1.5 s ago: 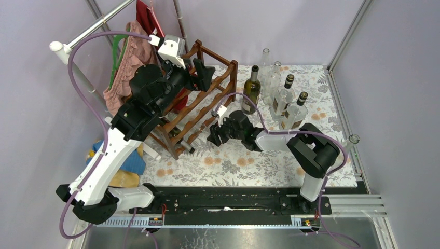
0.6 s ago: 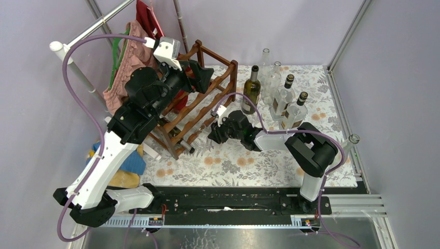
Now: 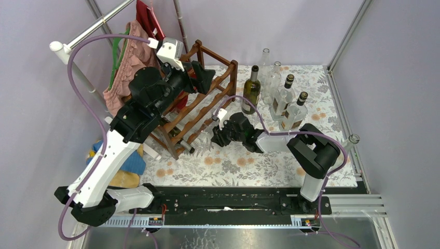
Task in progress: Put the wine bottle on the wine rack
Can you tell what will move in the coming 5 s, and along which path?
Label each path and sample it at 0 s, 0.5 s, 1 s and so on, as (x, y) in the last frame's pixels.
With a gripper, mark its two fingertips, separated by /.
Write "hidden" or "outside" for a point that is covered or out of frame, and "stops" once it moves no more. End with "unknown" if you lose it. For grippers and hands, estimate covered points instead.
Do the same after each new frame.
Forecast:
robot's left gripper: (190, 64)/(213, 69) (196, 65)/(218, 71) (195, 63)/(218, 69) (197, 64)/(219, 71) (198, 65)/(220, 71) (198, 65)/(220, 71) (200, 64)/(221, 71) (202, 61)/(223, 69) (197, 67)/(218, 74) (199, 70)/(219, 75) (202, 71)/(221, 77)
robot's right gripper: (212, 140)/(215, 135) (208, 139)/(212, 134) (204, 135)/(208, 131) (209, 142)/(213, 138) (204, 138)/(208, 134) (201, 137)/(205, 132) (199, 136)/(203, 132) (196, 138)/(203, 131) (200, 145)/(209, 135) (212, 148)/(214, 144) (208, 141)/(209, 140)

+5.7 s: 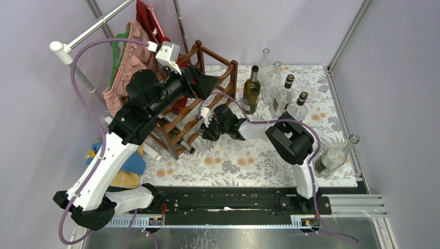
dark green wine bottle: (251, 93) (251, 93) (251, 93) (251, 93) (251, 93) (251, 93) (251, 93) (251, 93) (251, 93) (251, 93) (252, 104)
robot's left gripper: (197, 71)/(217, 76) (198, 71)/(217, 76) (198, 72)/(215, 78) (207, 73)/(223, 85) (216, 86)/(230, 99) (216, 88)/(229, 102) (214, 97)/(226, 112) (210, 93)/(223, 108) stops
robot's right gripper: (203, 137)/(203, 137) (204, 140)/(205, 138) (220, 148)/(220, 141) (253, 125)/(255, 107) (268, 101)/(279, 79) (277, 89)/(294, 75) (282, 85)/(301, 74) (283, 94)/(301, 83) (269, 79)/(283, 66) (248, 75)/(261, 65) (248, 74)/(252, 71)

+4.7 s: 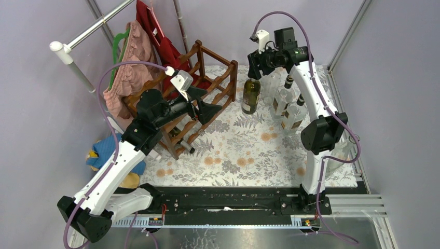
dark green wine bottle: (251, 93) (252, 113) (254, 134) (237, 140) (233, 143) (234, 144) (234, 145) (235, 146) (237, 149) (242, 160) (241, 157)
robot's left gripper: (207, 91)/(222, 105) (211, 96)/(224, 110) (242, 131)/(251, 153) (240, 142)/(251, 163) (229, 139)/(237, 159) (234, 140)/(238, 161) (236, 138)/(240, 157) (235, 138)/(239, 158) (237, 142)/(239, 159) (240, 152)/(239, 169) (241, 149)/(240, 166)
robot's right gripper: (248, 76)/(258, 69) (252, 82)/(256, 79) (260, 117)/(265, 113) (257, 138)/(259, 133) (257, 143)/(259, 138) (258, 145)/(259, 139) (258, 147)/(259, 141) (258, 149)/(260, 143) (258, 155)/(262, 139) (260, 157)/(263, 142) (257, 169)/(260, 156)

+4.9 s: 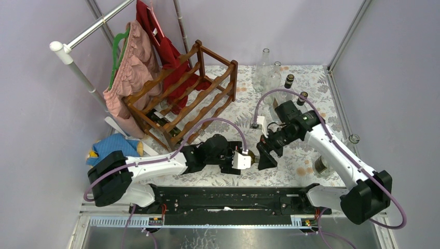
dark green wine bottle: (241, 157) (241, 156) (241, 154) (242, 153) (244, 151) (245, 149) (241, 138) (238, 129) (234, 125) (230, 121) (225, 118)
robot's left gripper: (240, 150)/(239, 167) (240, 148)/(240, 165) (241, 147)/(241, 164) (241, 146)/(241, 163) (242, 145)/(242, 162) (243, 138)/(245, 159) (225, 109)/(238, 134) (213, 91)/(231, 109) (198, 90)/(217, 107) (194, 90)/(213, 106) (193, 90)/(213, 106)
robot's right gripper: (259, 168)/(262, 154) (256, 165)/(259, 157) (255, 164)/(259, 157) (257, 162)/(259, 158) (258, 161)/(260, 157) (261, 158)/(263, 154) (262, 151)/(265, 147) (255, 139)/(259, 136) (249, 135)/(253, 132) (244, 132)/(248, 129) (240, 133)/(243, 129)

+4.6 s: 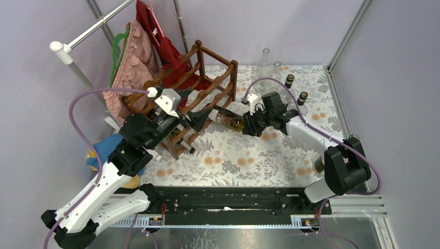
dark green wine bottle: (229, 120) (224, 118) (219, 116) (213, 114) (209, 111) (205, 107) (201, 104) (200, 104) stops
robot's left gripper: (193, 90)/(213, 107) (193, 90)/(213, 106) (193, 89)/(212, 105) (192, 88)/(212, 103) (192, 87)/(211, 101) (189, 85)/(209, 98) stops
robot's right gripper: (243, 132)/(247, 128) (239, 133)/(242, 128) (233, 129)/(236, 125) (227, 126)/(230, 122) (223, 124)/(226, 119) (219, 118)/(221, 114) (216, 115)/(218, 111) (214, 116)/(217, 112) (214, 120)/(217, 116) (213, 119)/(216, 115) (210, 118)/(213, 114)

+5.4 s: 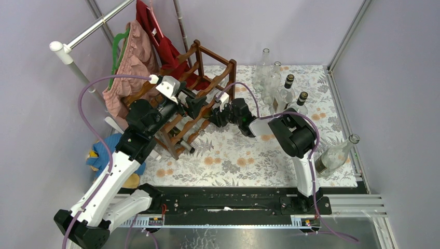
robot's right gripper: (209, 119)/(213, 115) (210, 118)/(213, 115) (211, 119)/(215, 115) (212, 119)/(216, 115) (211, 118)/(214, 114) (210, 116)/(213, 113) (208, 116)/(212, 112) (205, 115)/(212, 107) (207, 114)/(215, 104) (212, 120)/(219, 110) (217, 125)/(222, 119)

